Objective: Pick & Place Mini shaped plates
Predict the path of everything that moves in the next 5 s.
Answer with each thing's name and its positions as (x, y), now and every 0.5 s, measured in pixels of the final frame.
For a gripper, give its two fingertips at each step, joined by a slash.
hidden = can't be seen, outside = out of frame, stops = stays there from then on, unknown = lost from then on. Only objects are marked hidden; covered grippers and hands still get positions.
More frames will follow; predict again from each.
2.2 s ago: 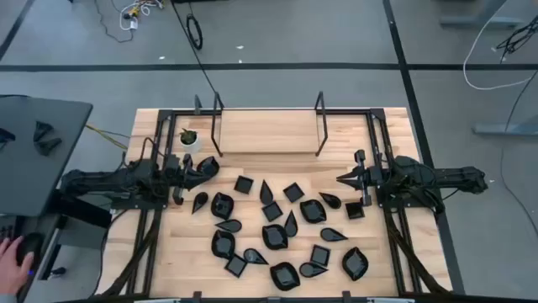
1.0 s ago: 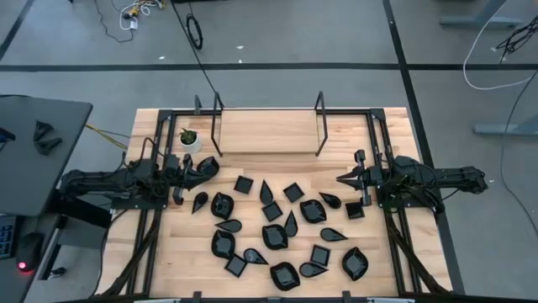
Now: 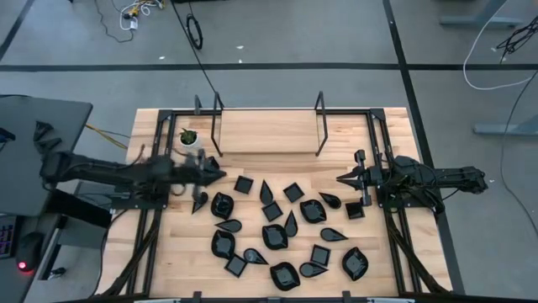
black square mini plate: (244, 184) (244, 184) (244, 184) (244, 184) (244, 184) (244, 184) (245, 184) (245, 183) (245, 183) (244, 171) (244, 156)
robot's left gripper: (229, 177)/(229, 177) (237, 194)/(236, 199) (242, 192)/(241, 197) (242, 189)/(241, 194) (241, 191)/(241, 192) (241, 192)/(240, 192) (243, 188)/(243, 188) (244, 190)/(244, 190) (243, 186)/(243, 186) (242, 175)/(242, 175) (245, 150)/(245, 150)

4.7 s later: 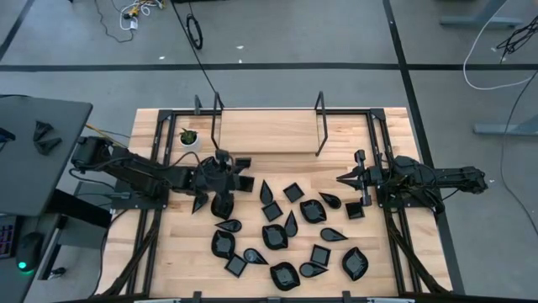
black square mini plate: (243, 163) (245, 151) (248, 139) (249, 129) (246, 126) (245, 126) stops
robot's left gripper: (243, 166)/(243, 166) (247, 141)/(247, 141) (256, 130)/(256, 130) (249, 133)/(249, 133) (245, 129)/(245, 130) (245, 133)/(245, 133) (242, 129)/(242, 132) (242, 128)/(244, 134) (263, 137)/(265, 145) (286, 169)/(286, 170) (283, 161)/(283, 161)

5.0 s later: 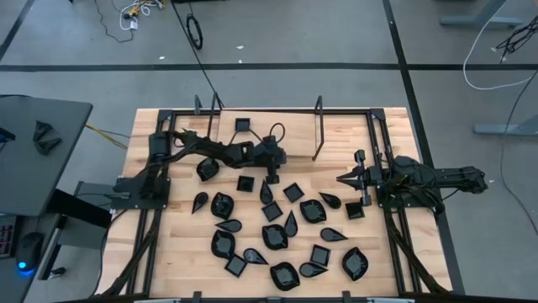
robot's left gripper: (283, 161)/(283, 161) (283, 156)/(283, 156) (283, 156)/(283, 156) (290, 172)/(290, 173) (254, 200)/(254, 201) (226, 201)/(226, 202) (215, 197)/(215, 198) (215, 193)/(215, 194) (215, 189)/(215, 189) stops
robot's right gripper: (337, 180)/(336, 179) (337, 180)/(336, 178) (337, 180)/(336, 178) (337, 180)/(336, 178) (337, 180)/(336, 178) (337, 173)/(337, 171) (344, 162)/(343, 160) (357, 181)/(356, 180) (295, 211)/(295, 209) (312, 200)/(314, 195) (309, 202)/(311, 195)

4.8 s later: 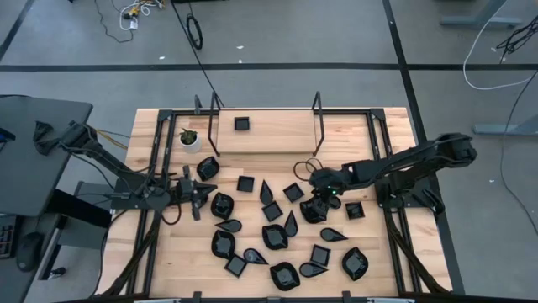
black leaf-shaped mini plate: (313, 211) (309, 212) (300, 203) (268, 157) (259, 121) (263, 123) (266, 123) stops
robot's right gripper: (308, 202)/(311, 194) (309, 203)/(310, 199) (302, 198)/(302, 198) (274, 138)/(274, 138) (269, 114)/(269, 114) (271, 116)/(271, 116) (273, 115)/(273, 115) (275, 116)/(275, 115) (275, 115)/(278, 113) (262, 116)/(265, 113) (258, 186)/(258, 185)

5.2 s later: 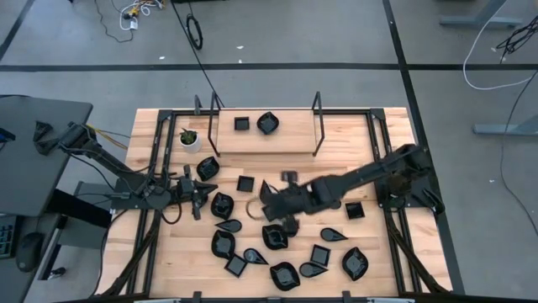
black teardrop mini plate: (331, 200) (331, 200) (331, 200) (330, 200) (328, 199) (308, 188) (284, 143) hidden hidden hidden hidden
robot's right gripper: (279, 201)/(279, 201) (319, 203)/(320, 202) (336, 208)/(338, 204) (331, 197)/(337, 189) (329, 195)/(331, 192) (309, 187)/(309, 187) (285, 139)/(285, 139) (290, 118)/(290, 118) stops

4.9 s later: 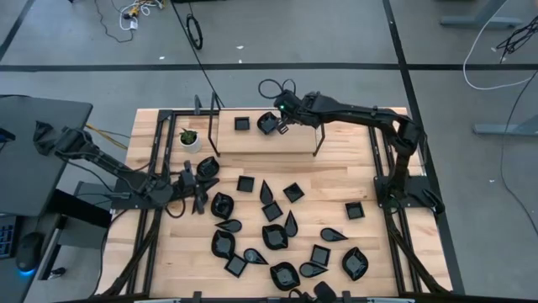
robot's right gripper: (290, 112)/(290, 112) (293, 122)/(293, 122) (293, 122)/(294, 122) (293, 126)/(294, 125) (296, 124)/(296, 123) (292, 124)/(298, 119) (280, 127)/(283, 124) (263, 162)/(263, 161) (299, 224)/(299, 224) (342, 244)/(343, 244) (362, 227)/(365, 223)

